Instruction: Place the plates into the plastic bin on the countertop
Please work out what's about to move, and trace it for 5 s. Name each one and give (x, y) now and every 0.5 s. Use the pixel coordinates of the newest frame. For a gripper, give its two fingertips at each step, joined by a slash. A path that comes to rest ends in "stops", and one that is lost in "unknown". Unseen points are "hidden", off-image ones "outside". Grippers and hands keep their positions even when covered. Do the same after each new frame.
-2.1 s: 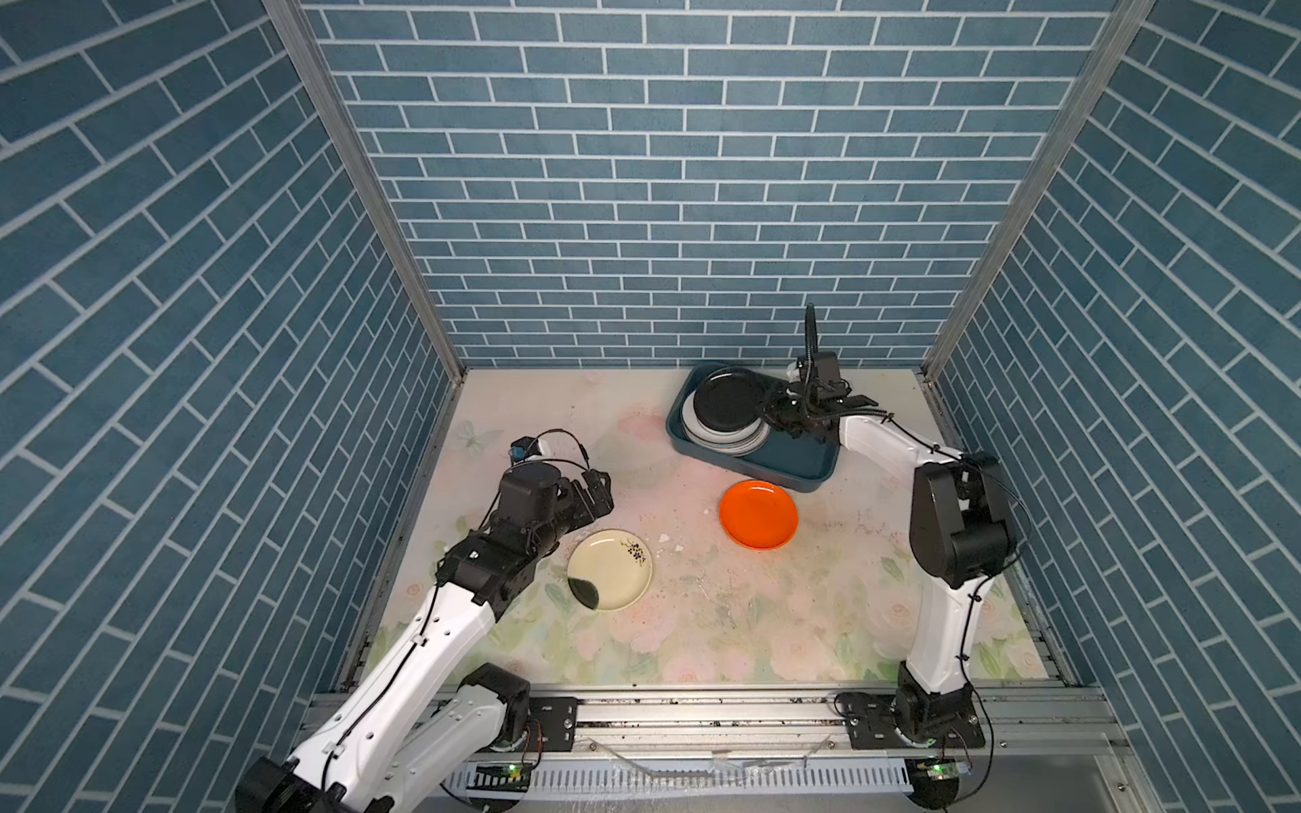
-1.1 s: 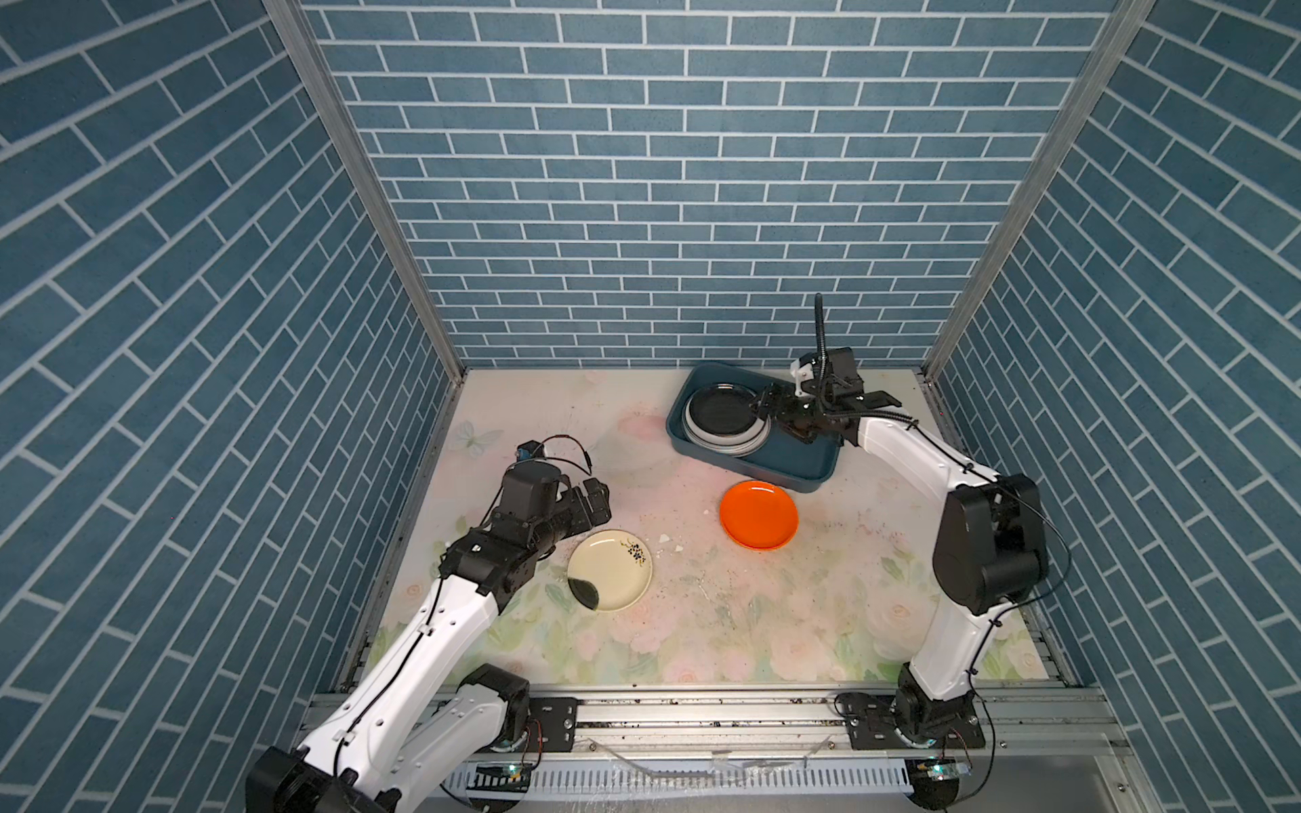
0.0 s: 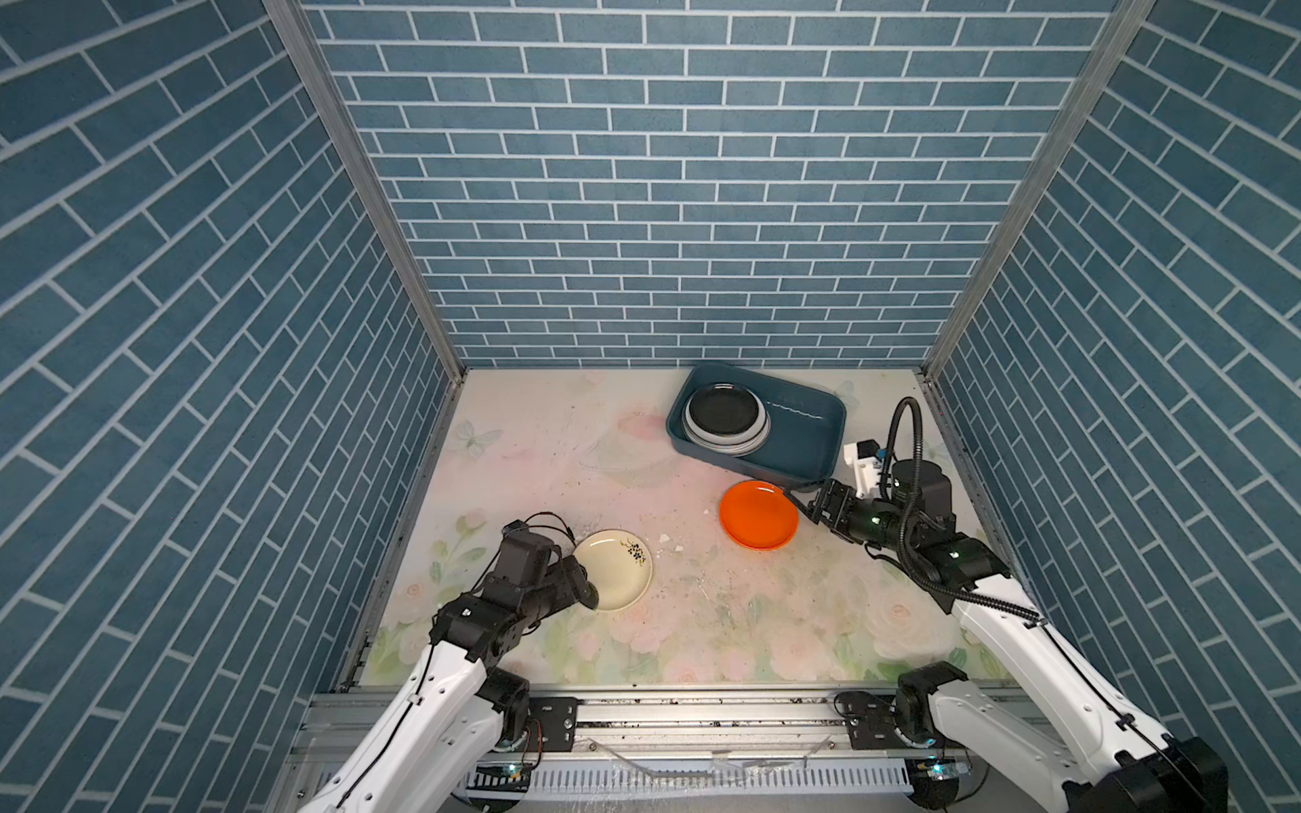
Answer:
cream patterned plate: (610, 569) (610, 569) (610, 569) (612, 569) (614, 567) (621, 547) (628, 535) (646, 518) (681, 517) (709, 510) (718, 510)
robot's left gripper: (545, 592)/(585, 573) (558, 587)/(580, 574) (560, 580)/(577, 568) (569, 575)/(578, 568) (572, 575)/(579, 570) (584, 563)/(587, 561) (592, 551)/(594, 549) (608, 528)/(610, 527) (645, 523)/(647, 521) (673, 512)/(676, 511) (674, 515)/(684, 511)
robot's right gripper: (786, 490)/(808, 504) (790, 517)/(812, 532) (791, 518)/(813, 534) (793, 518)/(815, 533) (792, 520)/(814, 535) (792, 520)/(814, 535) (788, 518)/(809, 535) (766, 516)/(786, 531) (747, 513)/(767, 527) (745, 520)/(756, 528) (751, 520)/(752, 521)

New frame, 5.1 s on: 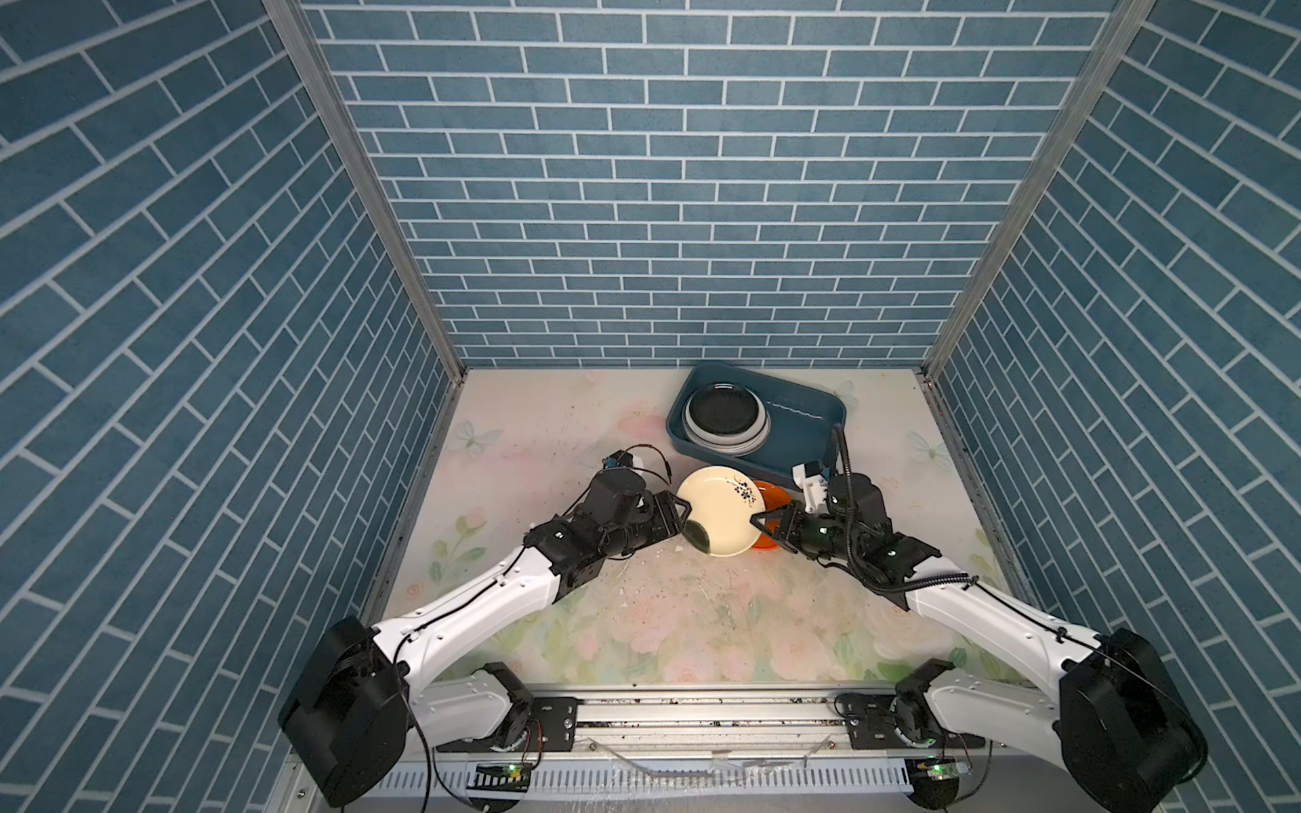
cream patterned plate: (720, 510) (716, 488) (740, 435) (734, 426) (728, 416) stops
robot's left gripper: (663, 519)/(690, 507) (622, 503)/(666, 487) (598, 497)/(644, 484) (577, 490)/(627, 484) (577, 494)/(626, 486) (584, 490)/(630, 479) (601, 524)/(642, 508) (597, 521)/(636, 504) (595, 529)/(633, 511) (597, 532)/(637, 514) (598, 519)/(639, 505)
robot's right gripper: (752, 520)/(753, 521) (749, 495)/(750, 496) (769, 444)/(771, 446) (754, 413)/(755, 414) (743, 403)/(763, 416) (772, 434)/(799, 449) (794, 521)/(818, 536) (787, 520)/(808, 534) (782, 520)/(798, 532) (784, 520)/(789, 524) (784, 517)/(786, 518)

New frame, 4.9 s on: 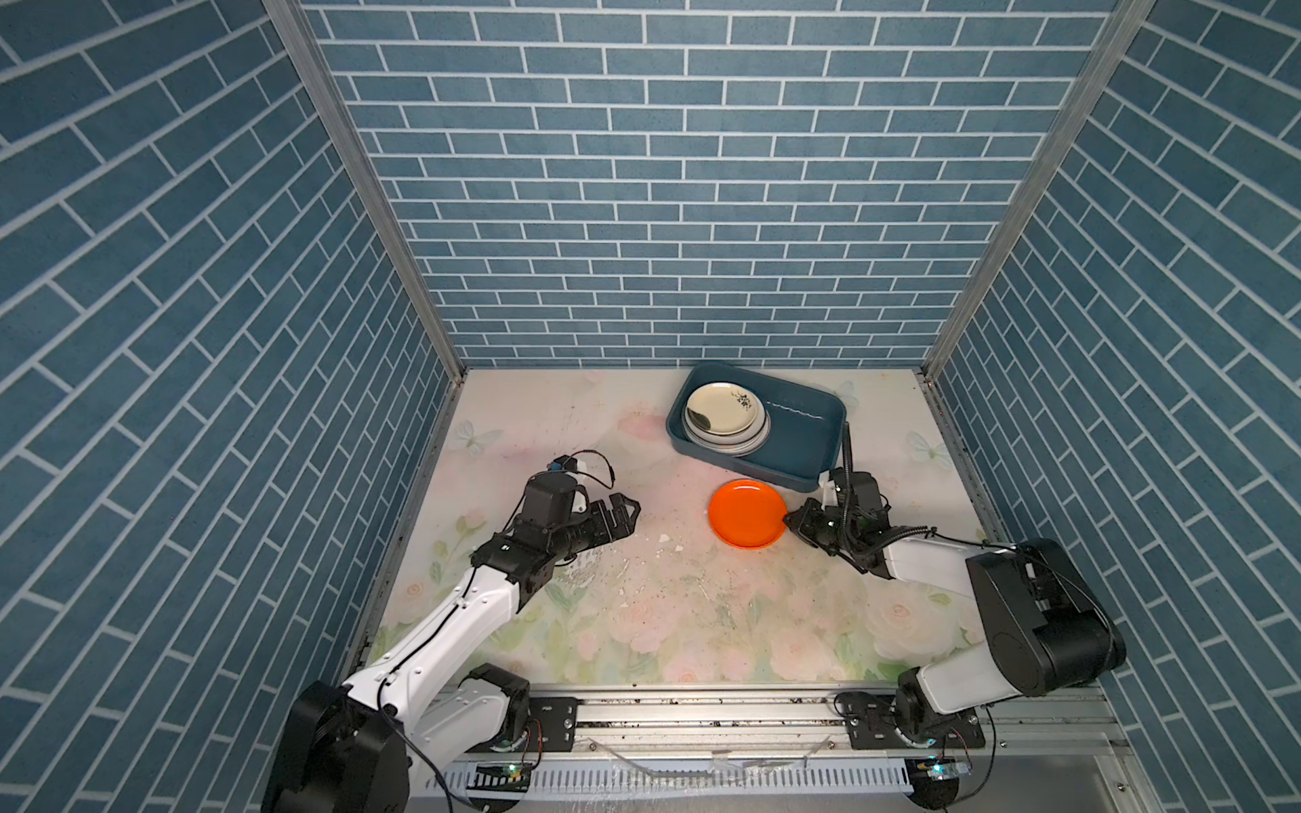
orange plate: (748, 512) (747, 503) (749, 491) (749, 460) (742, 424) (729, 407) stops
robot's left gripper: (597, 521)/(639, 507) (604, 512)/(646, 500) (606, 506)/(648, 497) (604, 507)/(646, 499) (596, 508)/(640, 501) (587, 508)/(632, 500) (583, 510)/(629, 503) (556, 508)/(606, 499) (497, 504)/(553, 493) (484, 519)/(540, 510) (504, 499)/(558, 499)
robot's right gripper: (785, 518)/(786, 519) (782, 516)/(783, 517) (790, 496)/(791, 497) (793, 466)/(794, 467) (783, 426)/(784, 426) (763, 398)/(767, 401) (758, 400)/(786, 418) (856, 455)/(902, 478) (907, 489)/(962, 513) (902, 483)/(955, 504) (897, 483)/(948, 500)

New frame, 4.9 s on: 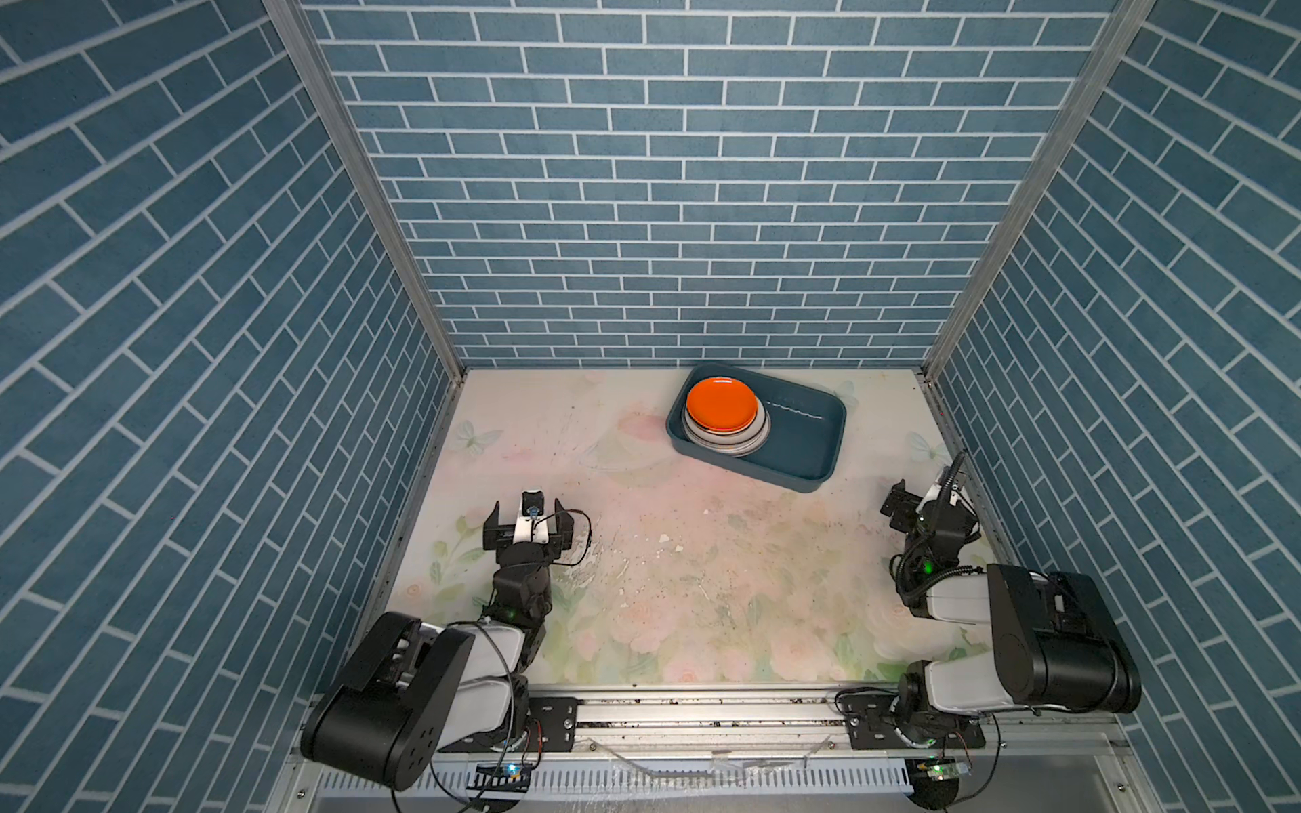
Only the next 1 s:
robot's left gripper: (500, 503)/(556, 502) (505, 492)/(560, 492) (506, 473)/(558, 472)

